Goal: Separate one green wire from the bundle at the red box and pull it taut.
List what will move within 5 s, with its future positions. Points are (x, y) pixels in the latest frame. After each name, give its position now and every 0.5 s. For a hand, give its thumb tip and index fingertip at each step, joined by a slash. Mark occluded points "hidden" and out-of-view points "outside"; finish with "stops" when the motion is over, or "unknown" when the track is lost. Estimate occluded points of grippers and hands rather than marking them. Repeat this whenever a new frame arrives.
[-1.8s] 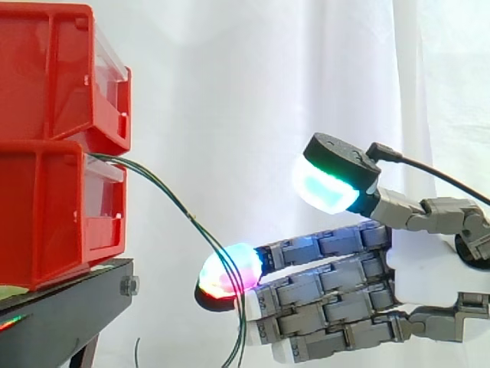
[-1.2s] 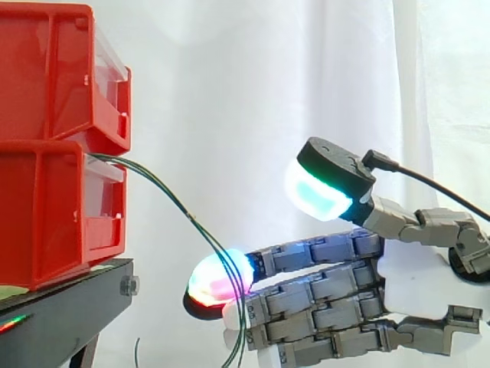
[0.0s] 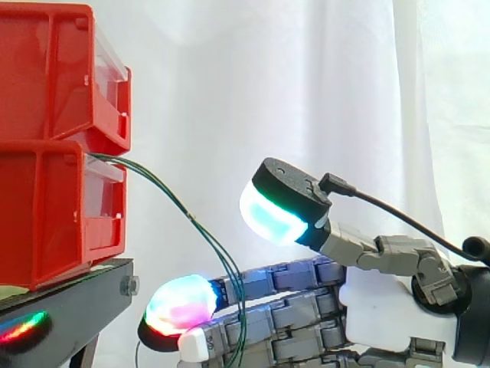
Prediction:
green wire bundle: (217, 248) (232, 247) (246, 246) (260, 245) (277, 213) (283, 210) (288, 202) (293, 194) stops
five-fingered robot hand: (253, 214)/(162, 308) (246, 211)/(170, 283) (239, 208)/(179, 258) (231, 205)/(188, 233) (235, 156)/(199, 193) (236, 176)/(208, 189) (238, 160)/(214, 183) (240, 145)/(220, 176) (241, 134)/(224, 170) (235, 141)/(222, 169) (235, 140)/(224, 171)

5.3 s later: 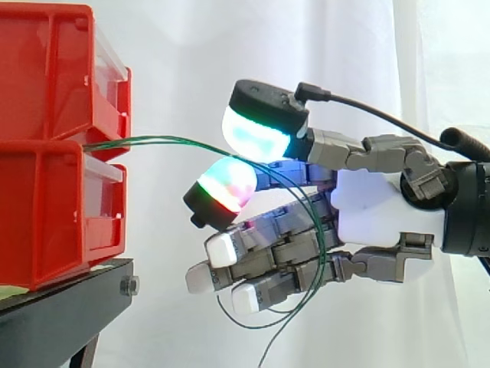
green wire bundle: (296, 190) (280, 211) (265, 233) (260, 246) (272, 245) (282, 242) (286, 240) (287, 235) (286, 228) (293, 225) (301, 222)
five-fingered robot hand: (235, 140)/(224, 172) (234, 153)/(218, 188) (233, 167)/(211, 205) (230, 174)/(203, 214) (227, 170)/(196, 213) (227, 172)/(195, 212) (224, 181)/(194, 211) (222, 184)/(193, 205) (221, 183)/(193, 198) (228, 181)/(203, 198) (236, 178)/(212, 199)

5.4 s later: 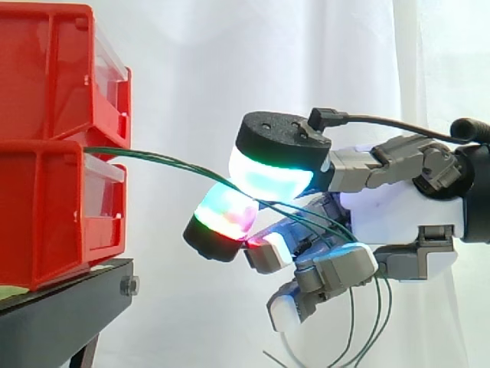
green wire bundle: (306, 219) (308, 219) (311, 244) (297, 217) (299, 209) stops
five-fingered robot hand: (243, 176)/(220, 199) (245, 176)/(222, 202) (259, 212)/(232, 230) (250, 159)/(219, 195) (242, 131)/(216, 186) (241, 149)/(216, 186) (240, 159)/(216, 186) (239, 143)/(216, 186) (238, 163)/(216, 186) (236, 155)/(216, 186) (236, 158)/(216, 186)

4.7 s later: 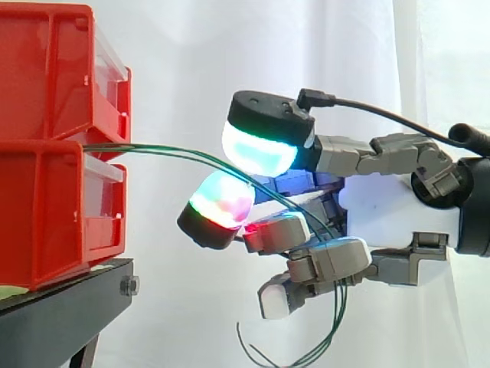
green wire bundle: (296, 207) (296, 207) (294, 209) (296, 209) (298, 204) (300, 186) (303, 178) (299, 164) (298, 157) (304, 165) (313, 177)
five-fingered robot hand: (236, 152)/(216, 186) (236, 162)/(216, 186) (239, 171)/(217, 187) (244, 174)/(216, 186) (240, 142)/(218, 183) (245, 150)/(226, 172) (247, 147)/(232, 165) (242, 126)/(230, 152) (237, 116)/(229, 146) (238, 123)/(230, 153) (243, 138)/(234, 168)

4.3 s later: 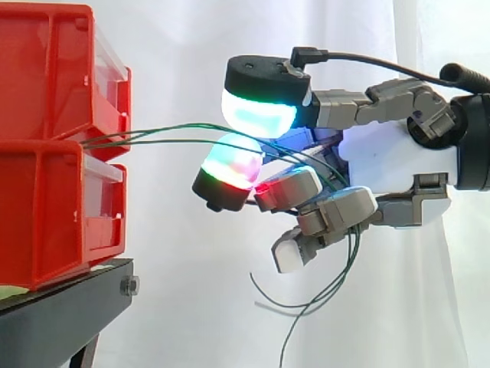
green wire bundle: (300, 159) (309, 172) (318, 185) (318, 186) (318, 179) (306, 150) (306, 140) (309, 141) (307, 141) stops
five-fingered robot hand: (236, 117)/(229, 147) (241, 132)/(232, 162) (245, 147)/(236, 177) (248, 151)/(234, 177) (253, 143)/(232, 169) (241, 108)/(233, 138) (241, 100)/(233, 131) (241, 98)/(237, 131) (241, 97)/(240, 131) (241, 91)/(239, 130) (239, 91)/(238, 131)

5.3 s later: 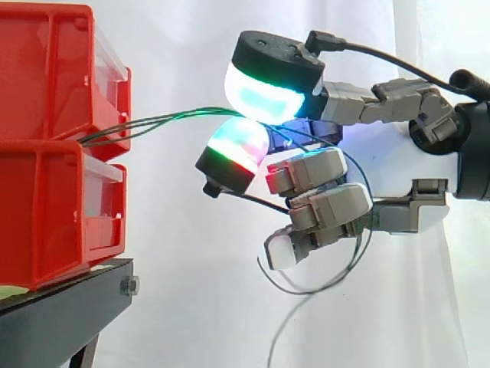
green wire bundle: (300, 143) (301, 146) (301, 148) (300, 148) (299, 149) (298, 147) (298, 145) (297, 143) (292, 126) (291, 118) (296, 127)
five-fingered robot hand: (238, 97)/(237, 131) (239, 89)/(232, 134) (239, 84)/(229, 136) (238, 92)/(228, 136) (237, 100)/(228, 136) (240, 99)/(225, 133) (242, 97)/(221, 129) (245, 94)/(218, 125) (235, 72)/(214, 113) (231, 65)/(215, 109) (235, 83)/(222, 120)

